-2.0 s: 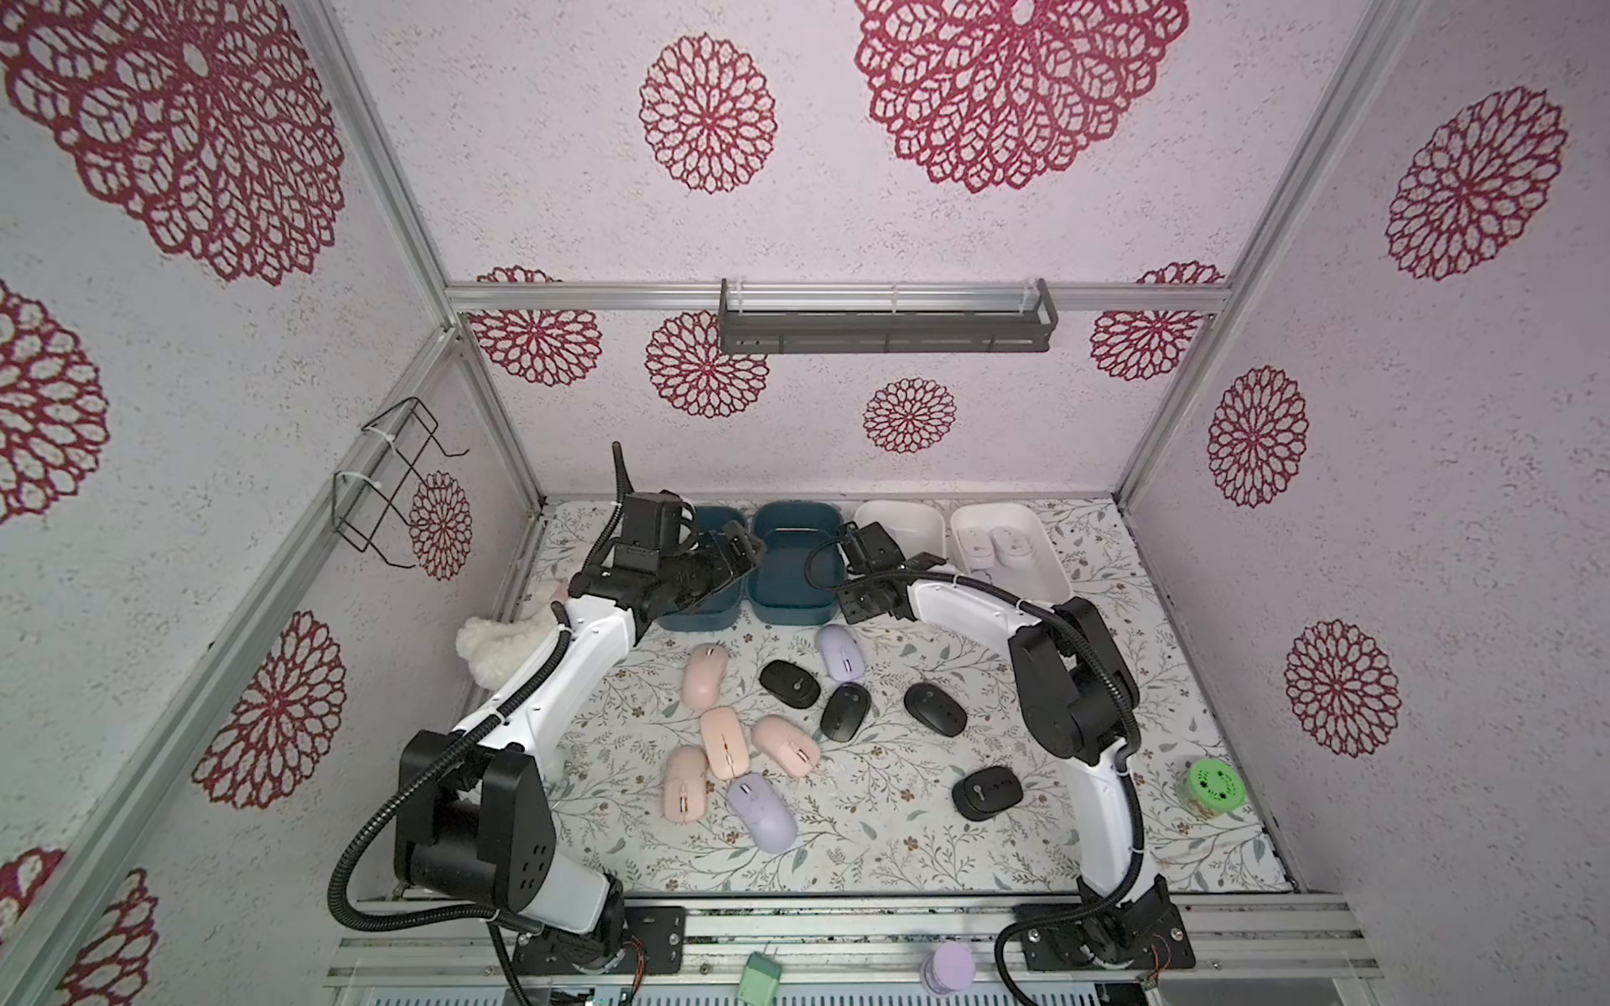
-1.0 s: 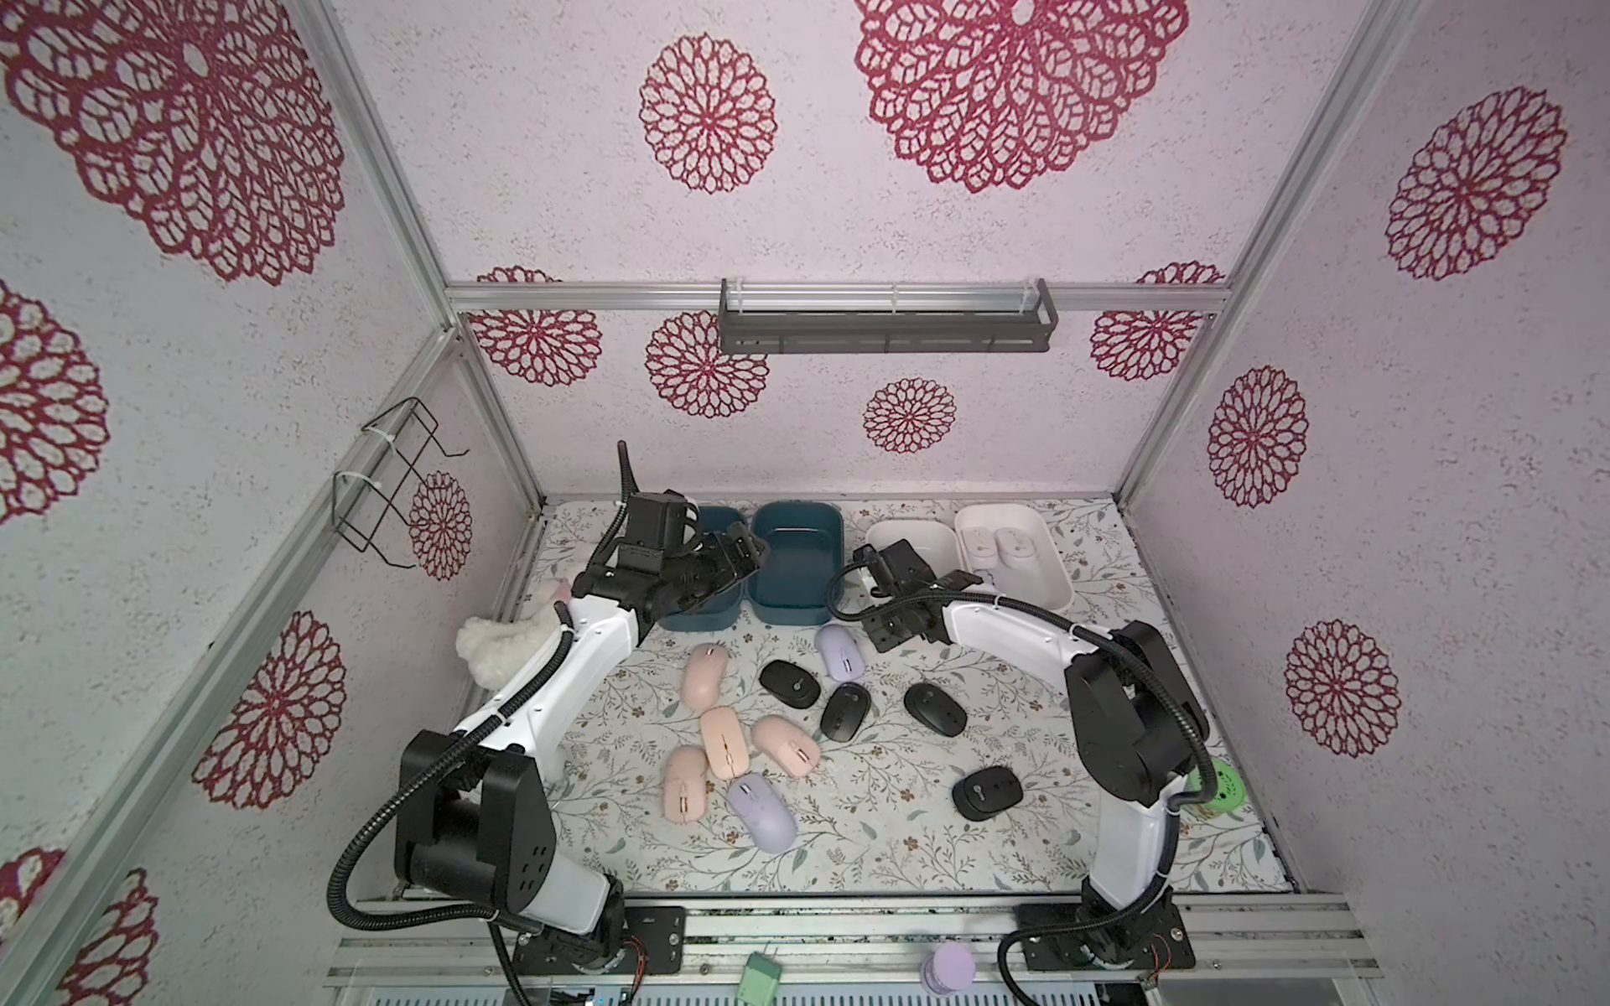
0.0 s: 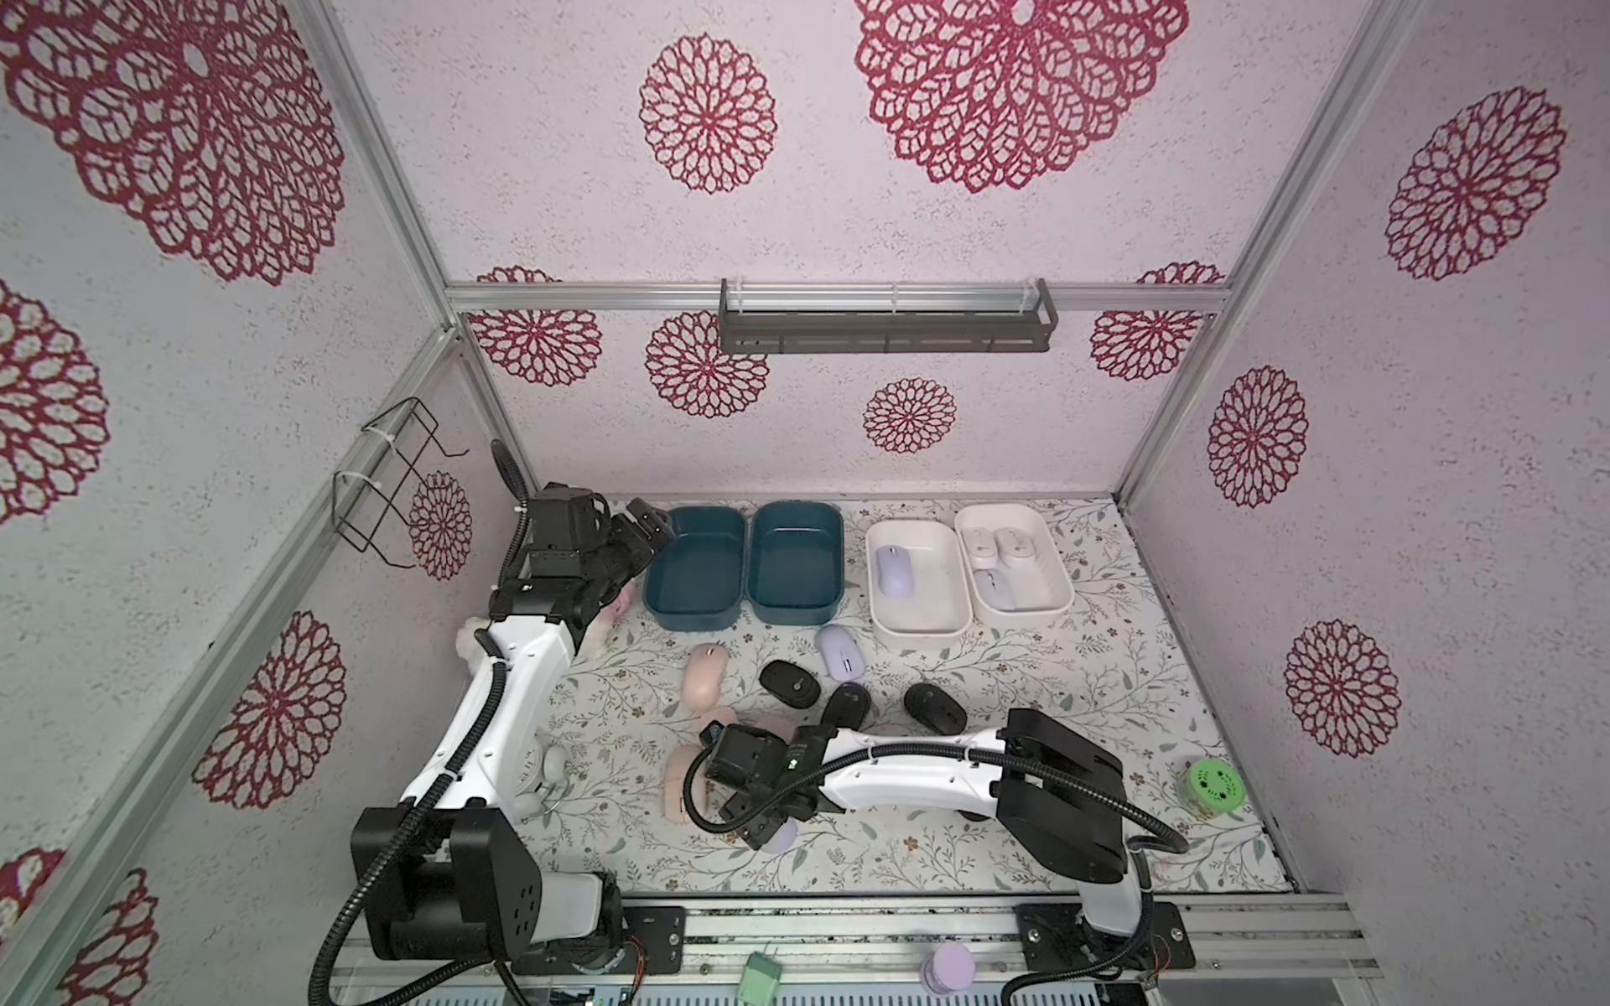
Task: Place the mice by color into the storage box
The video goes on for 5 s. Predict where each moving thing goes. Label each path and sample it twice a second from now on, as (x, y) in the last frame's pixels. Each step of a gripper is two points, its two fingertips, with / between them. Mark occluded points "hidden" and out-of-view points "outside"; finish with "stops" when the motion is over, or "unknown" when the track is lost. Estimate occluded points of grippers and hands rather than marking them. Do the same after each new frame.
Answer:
lavender mouse: (762, 815) (767, 810) hidden hidden (926, 563) stops
robot's left gripper: (624, 561)/(666, 516) (631, 559)/(672, 515) (649, 559)/(688, 516) (748, 591)/(792, 559) (760, 594)/(806, 565) (760, 598)/(806, 569) (759, 599)/(805, 569) (758, 598)/(805, 569) (757, 598)/(804, 570) (708, 573)/(755, 541) (682, 568)/(724, 530)
robot's right gripper: (737, 818)/(772, 781) (747, 812)/(774, 783) (815, 661)/(848, 644) (934, 554)/(968, 551) (919, 540)/(950, 537) (916, 557)/(947, 553) (913, 550)/(943, 546) (912, 559)/(944, 554) (909, 552)/(942, 547) (845, 590)/(885, 577) (819, 638)/(861, 620)

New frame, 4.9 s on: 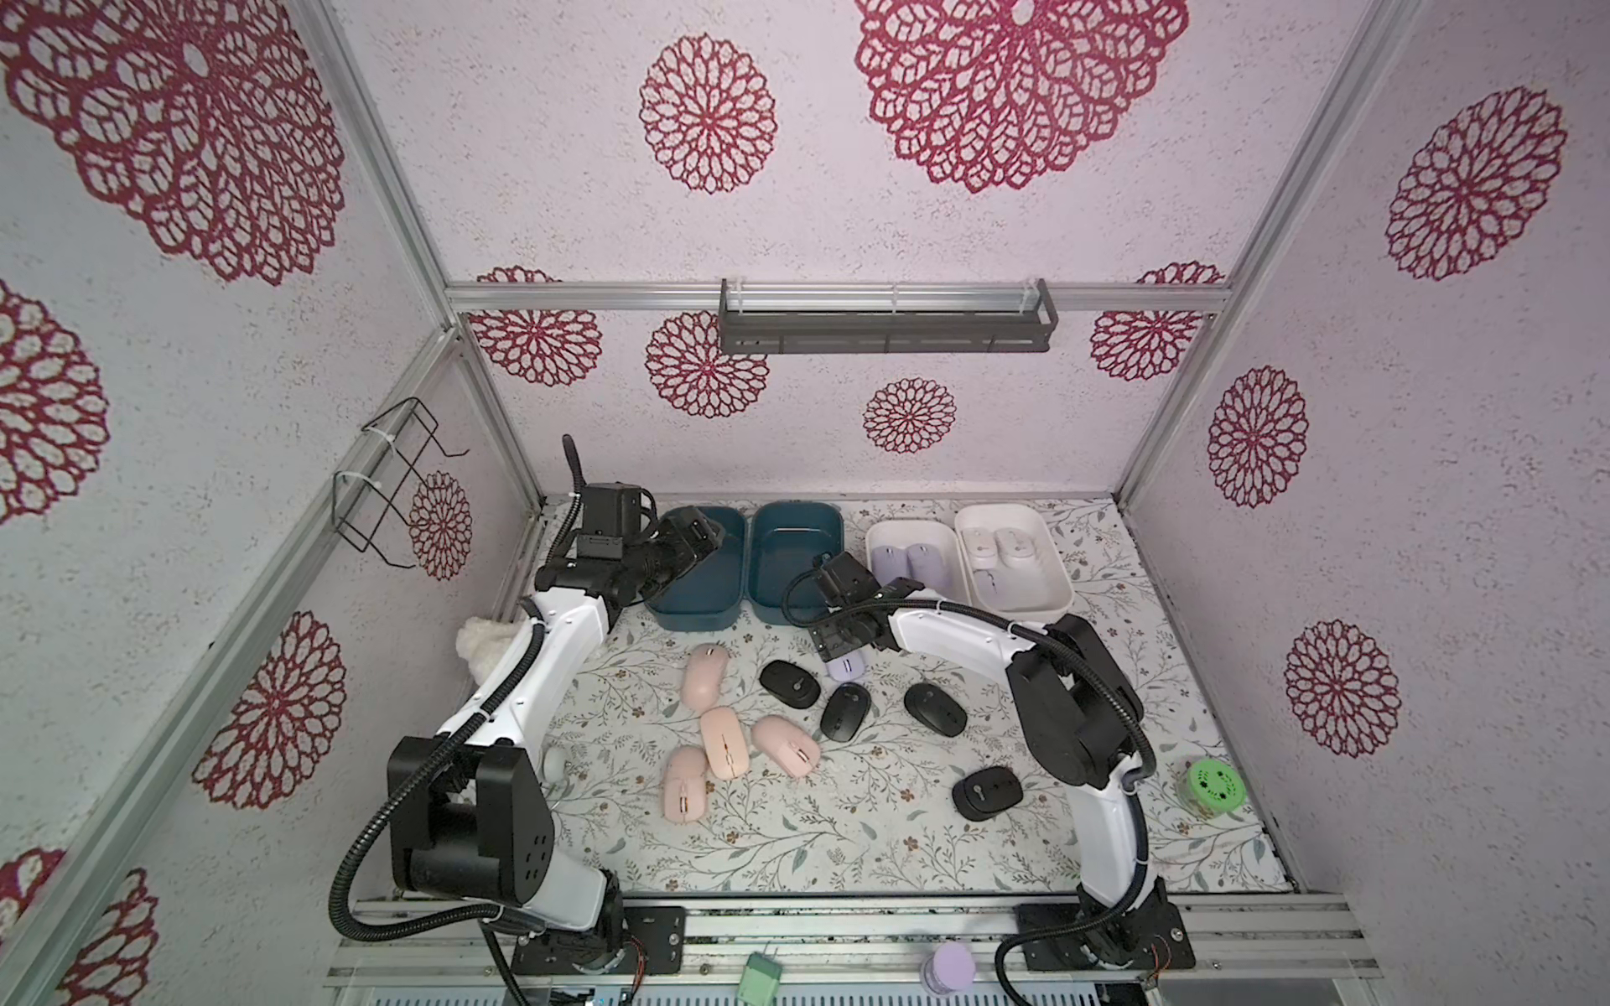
lavender mouse: (840, 654) (843, 656) (848, 656) hidden hidden (873, 790) (877, 785) (876, 769) (876, 756) (882, 753) (893, 754)
robot's left gripper: (681, 568)/(724, 530) (685, 567)/(727, 528) (687, 566)/(727, 527) (693, 566)/(734, 527) (715, 571)/(758, 535) (729, 577)/(773, 544) stops
robot's right gripper: (820, 634)/(861, 616) (819, 645)/(856, 629) (821, 645)/(852, 633) (827, 631)/(858, 618) (854, 771)/(881, 747) (853, 804)/(890, 768) (901, 815)/(943, 785) (918, 758)/(961, 738) (877, 727)/(926, 710) (859, 752)/(908, 745) (867, 750)/(907, 741)

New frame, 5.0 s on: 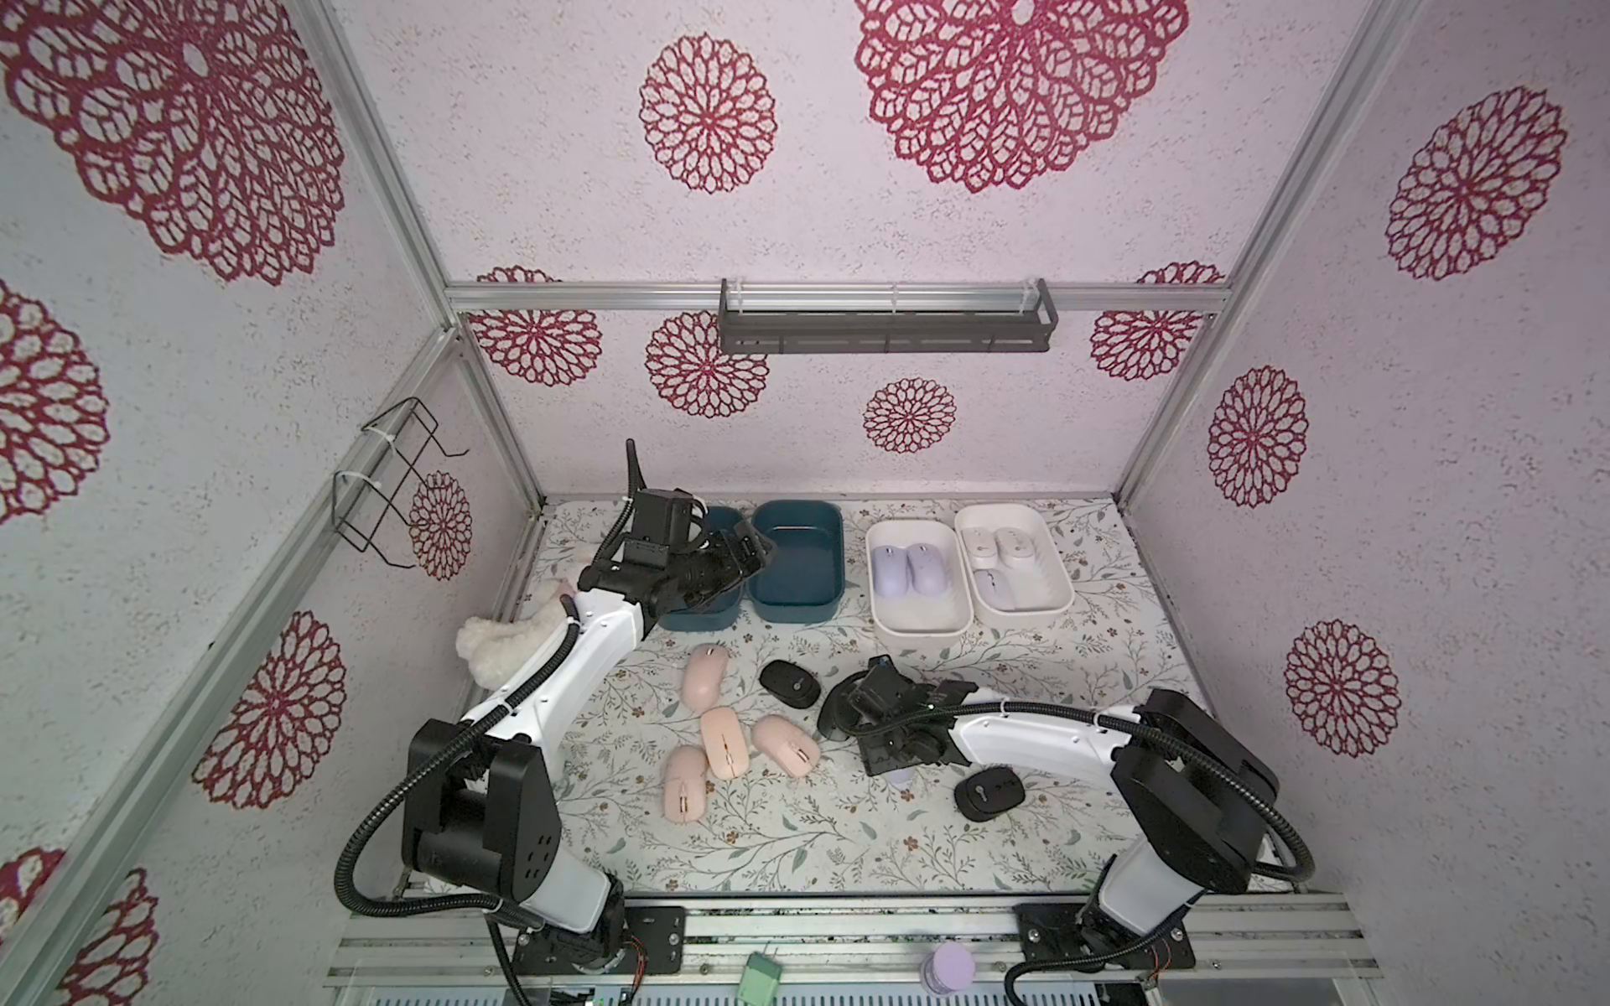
lavender mouse: (893, 754) hidden hidden (901, 594) hidden hidden (898, 601) (898, 601) (898, 601) (898, 600) (896, 588)
robot's right gripper: (867, 750)/(907, 741) (870, 722)/(905, 714) (902, 563)/(936, 564) (903, 606)/(933, 607) (885, 609)/(915, 611) (880, 604)/(916, 609) (916, 580)/(948, 584) (903, 619)/(933, 622) (902, 608)/(932, 611) (906, 651)/(937, 652) (908, 614)/(938, 616)

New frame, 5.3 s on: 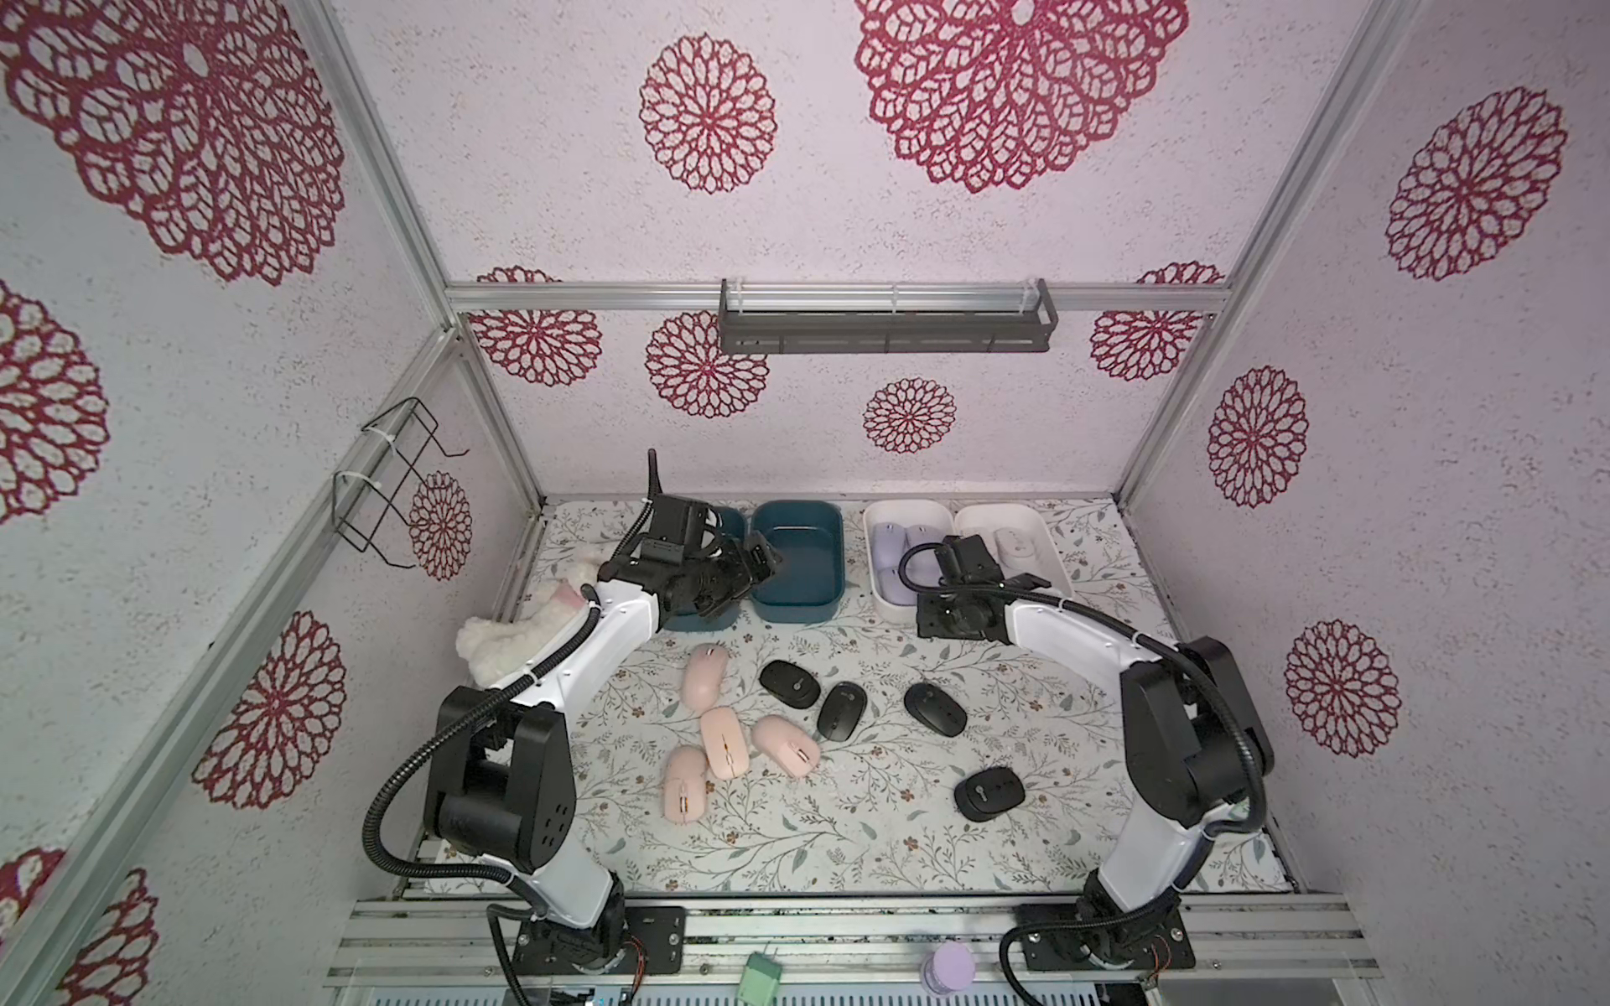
teal storage box: (795, 561) (795, 561) (795, 561) (795, 561) (803, 563) (810, 565) (815, 577) (820, 593) stops
robot's left gripper: (743, 594)/(788, 562) (739, 596)/(786, 565) (741, 605)/(787, 577) (743, 604)/(791, 577) (750, 613)/(800, 590) (753, 593)/(788, 582) (767, 616)/(777, 614) (774, 642)/(787, 638) (758, 631)/(784, 619) (674, 544)/(731, 514) (725, 585)/(763, 548)
robot's right gripper: (920, 615)/(951, 617) (1019, 639)/(1054, 653) (1013, 621)/(1045, 635) (1000, 612)/(1033, 625) (1008, 606)/(1045, 621) (1004, 624)/(1039, 638) (1003, 621)/(1034, 633) (999, 619)/(1031, 631) (978, 632)/(1014, 641) (936, 718)/(974, 717) (923, 720)/(963, 717)

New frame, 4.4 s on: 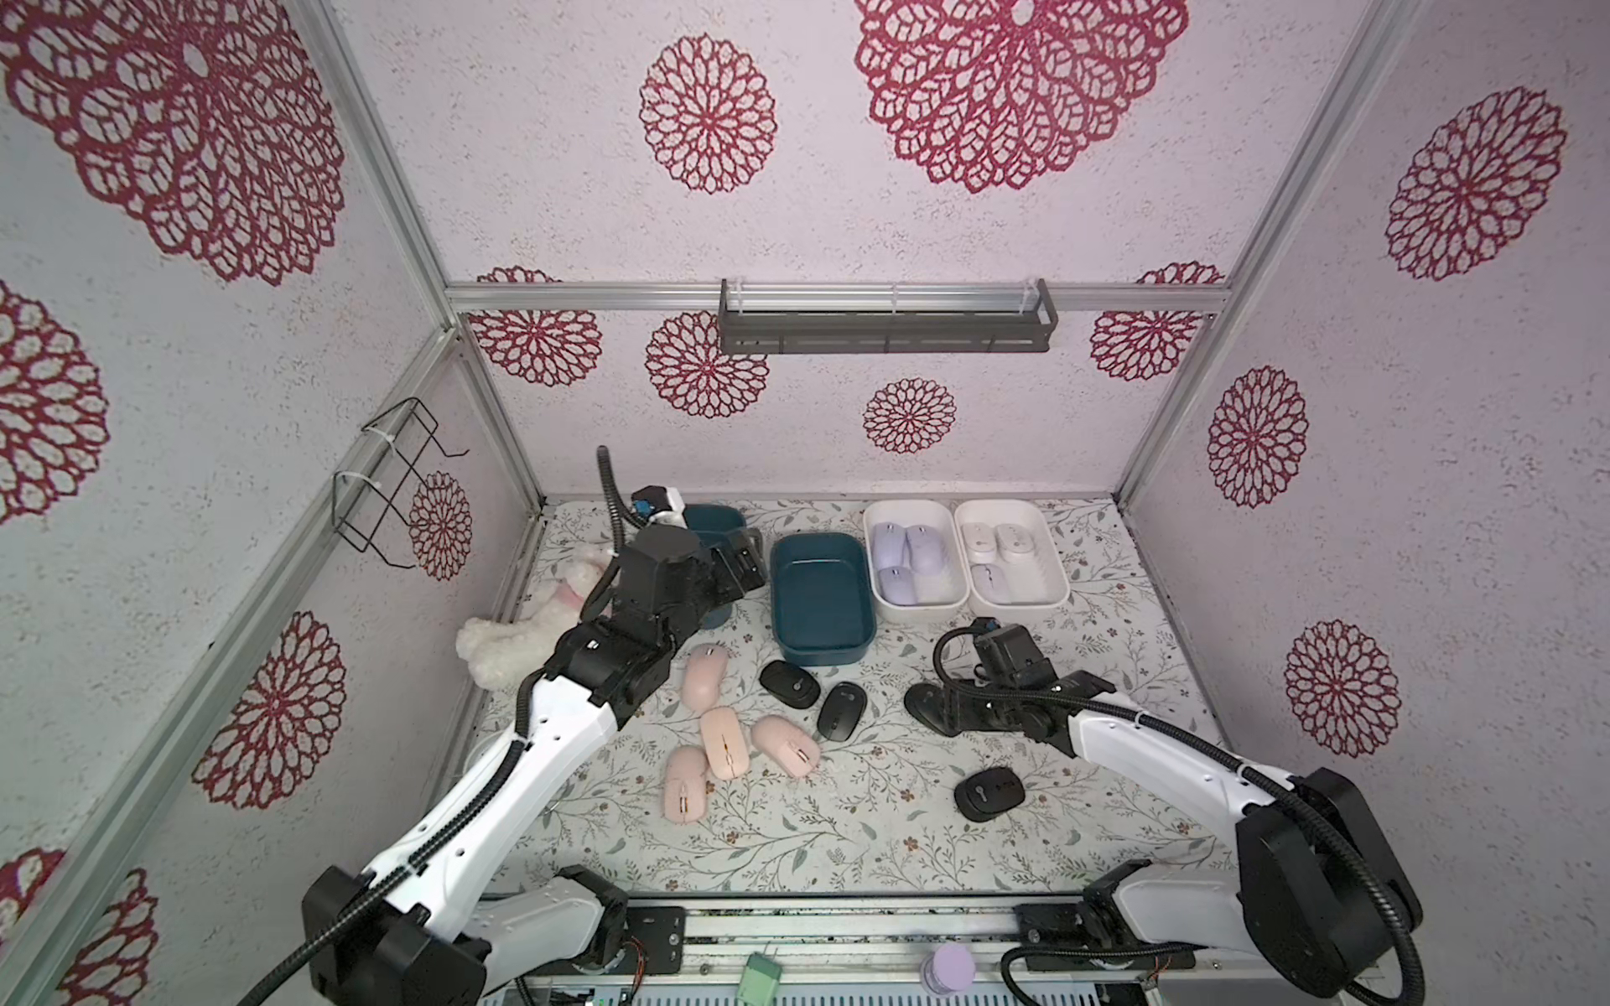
black mouse: (933, 707) (935, 705) (938, 700) (943, 685) (945, 670) (945, 668) (952, 673) (953, 672) (953, 669) (898, 628) (823, 589)
robot's left gripper: (695, 558)/(756, 534) (710, 572)/(751, 535) (746, 590)/(785, 555) (742, 593)/(782, 560) (741, 594)/(782, 560) (744, 596)/(785, 562) (750, 598)/(790, 564) (758, 595)/(800, 563) (758, 597)/(799, 565) (738, 594)/(779, 559) (727, 590)/(766, 554)
robot's right gripper: (940, 704)/(978, 704) (924, 722)/(964, 720) (928, 725)/(970, 722) (968, 711)/(1012, 709) (967, 652)/(1011, 654) (928, 647)/(977, 653) (939, 670)/(984, 674) (939, 667)/(976, 670) (939, 674)/(973, 677) (875, 604)/(909, 604) (805, 580)/(836, 579)

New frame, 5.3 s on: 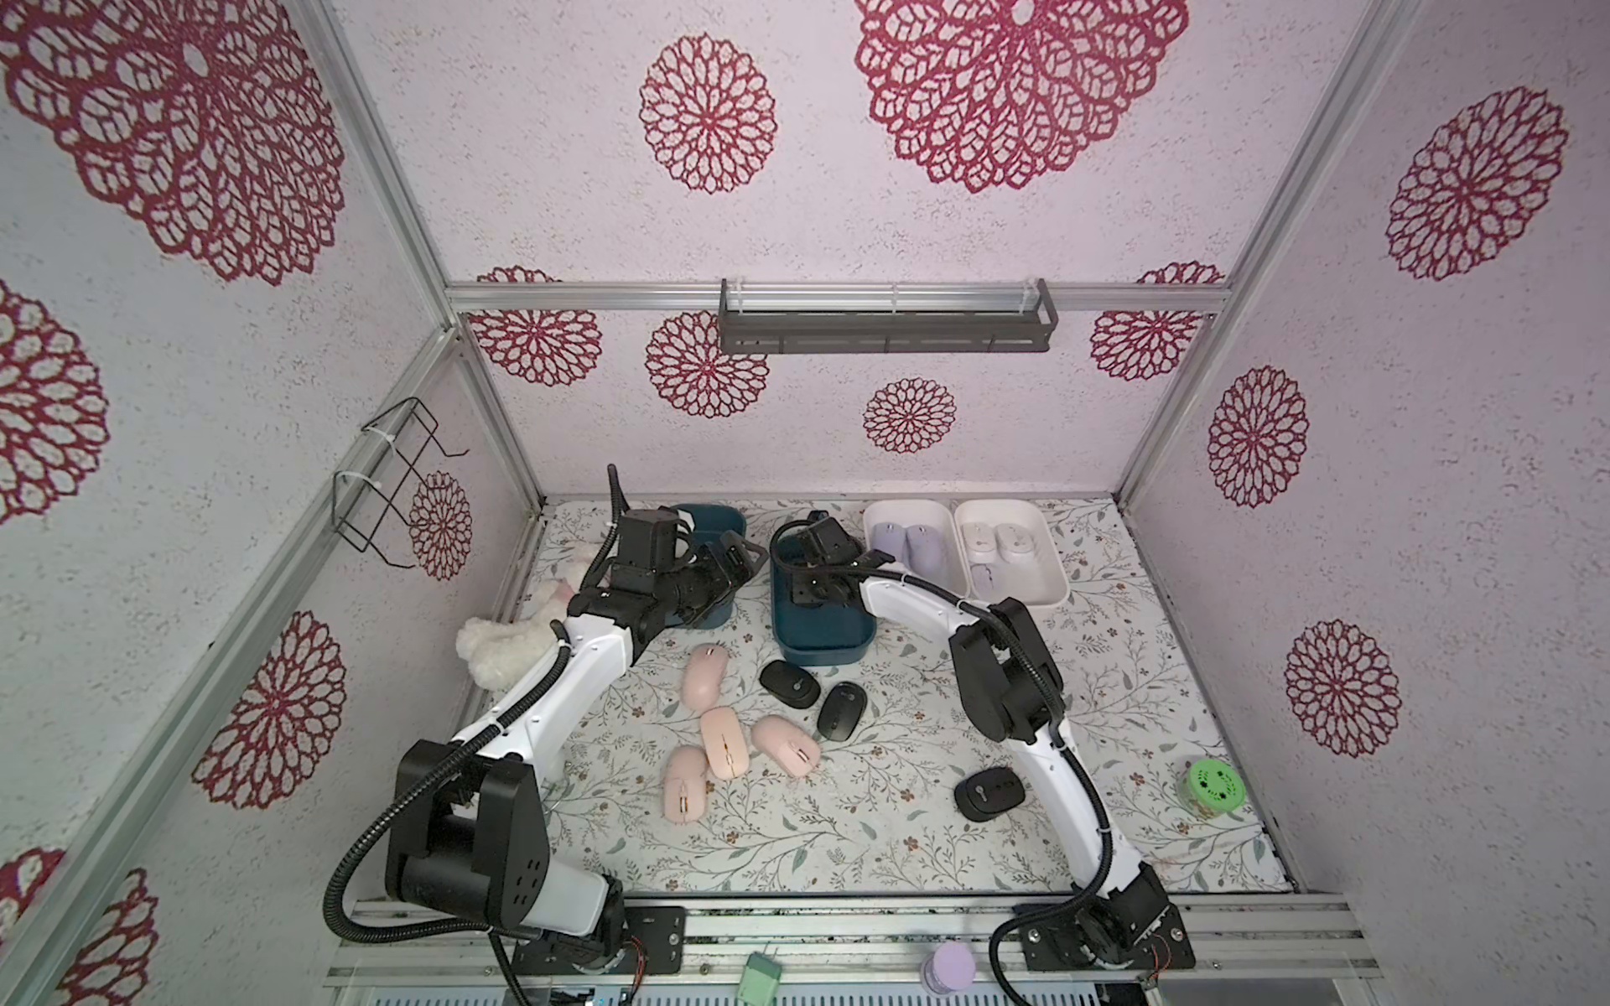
robot's left gripper: (728, 591)/(767, 554) (729, 591)/(767, 554) (731, 590)/(769, 553) (762, 598)/(801, 564) (804, 617)/(845, 588) stops
robot's right gripper: (790, 576)/(820, 576) (785, 566)/(820, 569) (781, 541)/(819, 543) (913, 661)/(967, 668) (971, 771)/(1026, 796) (953, 768)/(1004, 799) (936, 741)/(987, 767) (974, 759)/(1027, 786) (979, 783)/(1031, 815) (957, 763)/(1004, 794) (946, 755)/(998, 781)

